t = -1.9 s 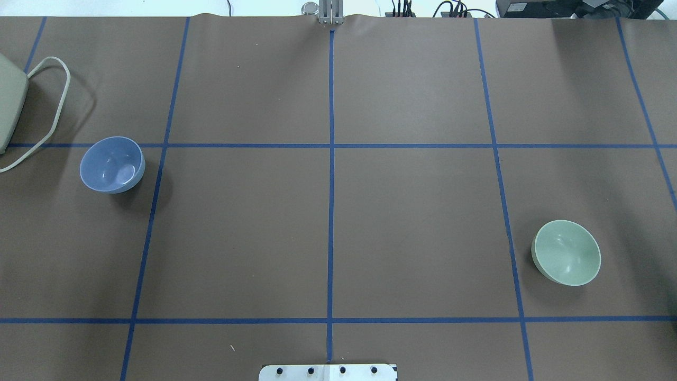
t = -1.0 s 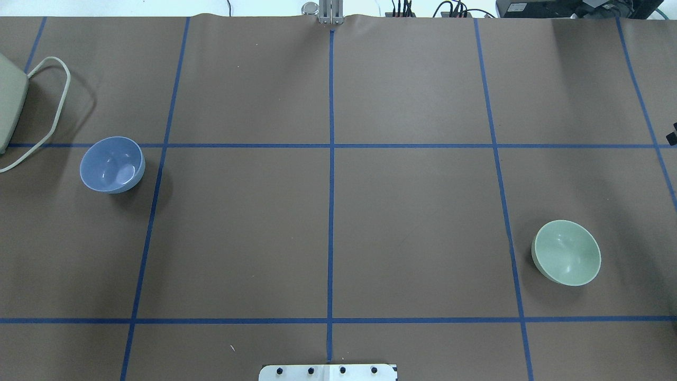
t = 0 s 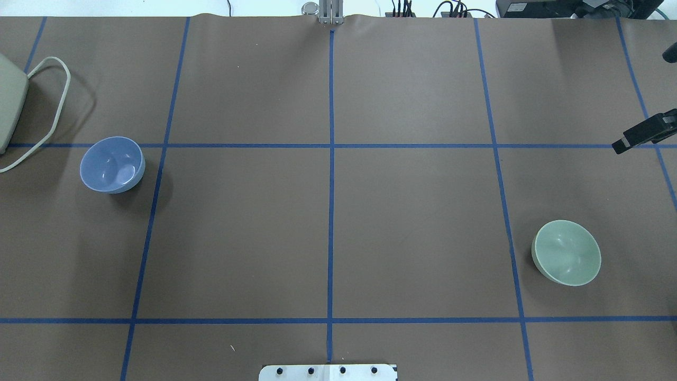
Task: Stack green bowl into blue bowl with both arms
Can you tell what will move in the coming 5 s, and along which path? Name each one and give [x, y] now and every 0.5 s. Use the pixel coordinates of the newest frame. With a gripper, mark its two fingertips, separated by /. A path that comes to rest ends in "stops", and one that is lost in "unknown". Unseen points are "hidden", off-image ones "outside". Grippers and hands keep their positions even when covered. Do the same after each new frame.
robot's left gripper: outside outside/[36, 177] [22, 172]/[61, 171] [46, 176]/[85, 176] [54, 173]/[91, 173] [63, 169]/[98, 168] [66, 169]/[98, 169] [71, 171]/[95, 171] [76, 172]/[96, 171] [81, 172]/[94, 172] [87, 172]/[90, 172]
robot's right gripper: [615, 150]/[648, 140] [570, 150]/[602, 140] [550, 156]/[580, 141] [568, 189]/[595, 172] [584, 208]/[610, 191] [588, 220]/[614, 202] [583, 233]/[607, 215] [577, 247]/[600, 227] [576, 253]/[598, 232] [575, 257]/[597, 235] [571, 257]/[592, 236]

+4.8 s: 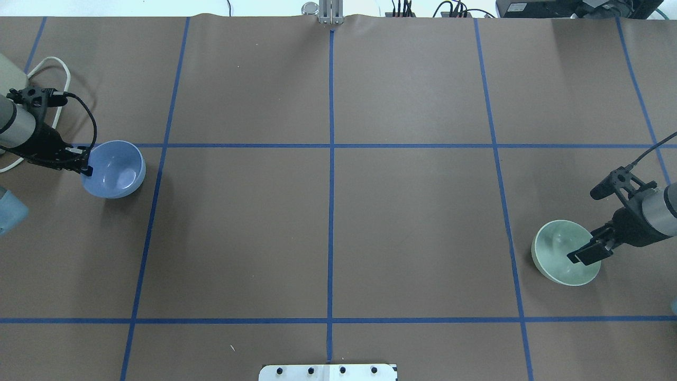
blue bowl: [113, 169] [120, 164] [127, 158] [142, 144] [160, 137] [176, 136] [193, 137] [223, 139] [254, 141] [277, 153] [301, 165]
green bowl: [566, 253] [566, 253] [566, 253] [566, 253] [567, 254] [568, 254] [567, 248] [552, 233] [536, 217] [495, 198] [453, 179]
robot's left gripper: [87, 172]/[90, 172] [88, 172]/[90, 172] [99, 164]/[101, 164] [116, 152]/[118, 152] [134, 146]/[135, 146] [147, 147]/[149, 147] [166, 150]/[168, 149] [195, 155]/[197, 154] [224, 155]/[226, 154] [247, 168]/[249, 167] [271, 182]/[273, 181]
robot's right gripper: [571, 258]/[593, 237] [571, 254]/[592, 235] [573, 251]/[587, 237] [577, 246]/[586, 238] [581, 243]/[586, 239] [582, 240]/[583, 239] [581, 234]/[582, 233] [577, 225]/[578, 224] [553, 207]/[555, 207] [508, 180]/[510, 179] [465, 167]/[467, 166]

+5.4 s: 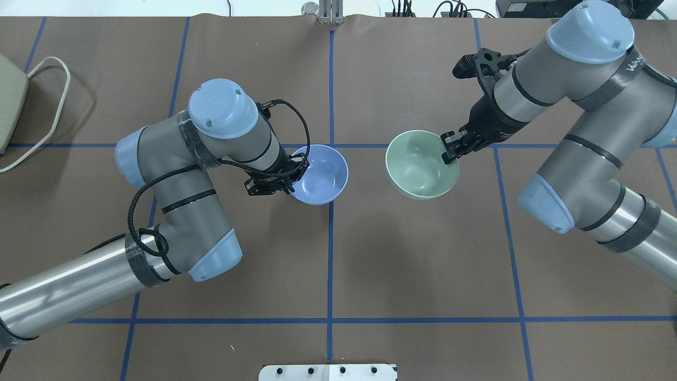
blue bowl: [318, 175] [324, 187] [329, 191] stops
green bowl: [422, 165] [406, 160] [400, 164] [397, 167] [394, 167] [379, 163] [353, 161] [335, 166] [329, 178] stops
robot's left gripper: [287, 190]/[289, 189] [295, 202]/[297, 201] [301, 205]/[302, 204] [301, 205]/[308, 202] [294, 202]/[316, 192] [275, 183]/[298, 174] [240, 169]/[266, 162] [216, 169]/[243, 164] stops
robot's right gripper: [445, 161]/[447, 160] [430, 157]/[432, 156] [424, 162]/[426, 162] [422, 165]/[424, 164] [418, 164]/[420, 163] [407, 160]/[409, 159] [378, 157]/[380, 157] [362, 163]/[364, 162] [356, 174]/[358, 173] stops

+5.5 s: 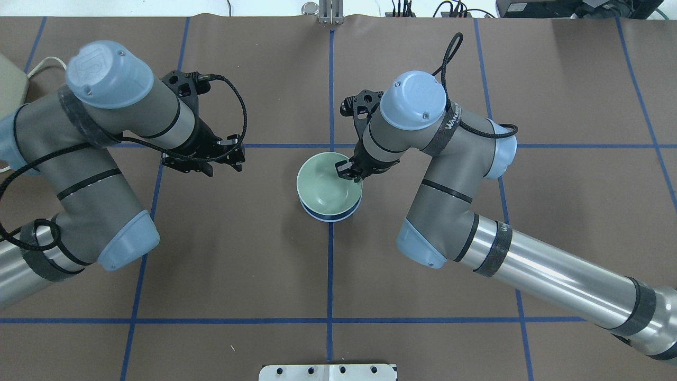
robot's left gripper: [212, 171]/[238, 167] [213, 172]/[239, 167] [213, 172]/[239, 167] [212, 172]/[239, 167] [212, 171]/[238, 167] [200, 171]/[228, 166] [162, 163]/[197, 162] [85, 146]/[127, 150] outside/[43, 148] outside outside
robot's right gripper: [356, 179]/[358, 178] [356, 178]/[358, 178] [355, 180]/[358, 179] [349, 182]/[365, 178] [340, 182]/[377, 172] [360, 171]/[397, 162] [388, 154]/[427, 147] [414, 129]/[453, 123] [460, 124]/[498, 119] [553, 120]/[589, 118] [651, 126]/outside

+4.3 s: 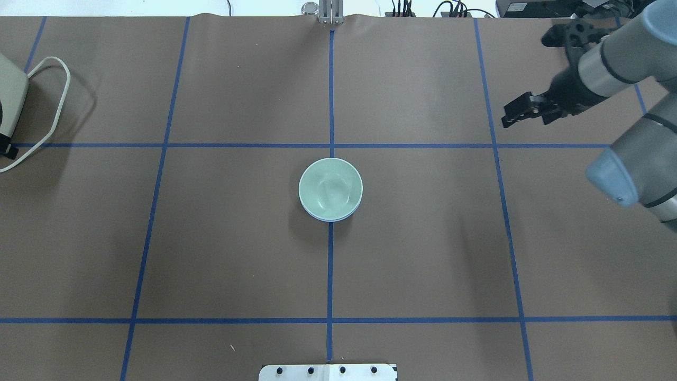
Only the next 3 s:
robot's left gripper: outside/[14, 154] outside outside outside outside outside outside
robot's right gripper: [503, 124]/[540, 121] [614, 115]/[652, 117] outside outside outside outside outside

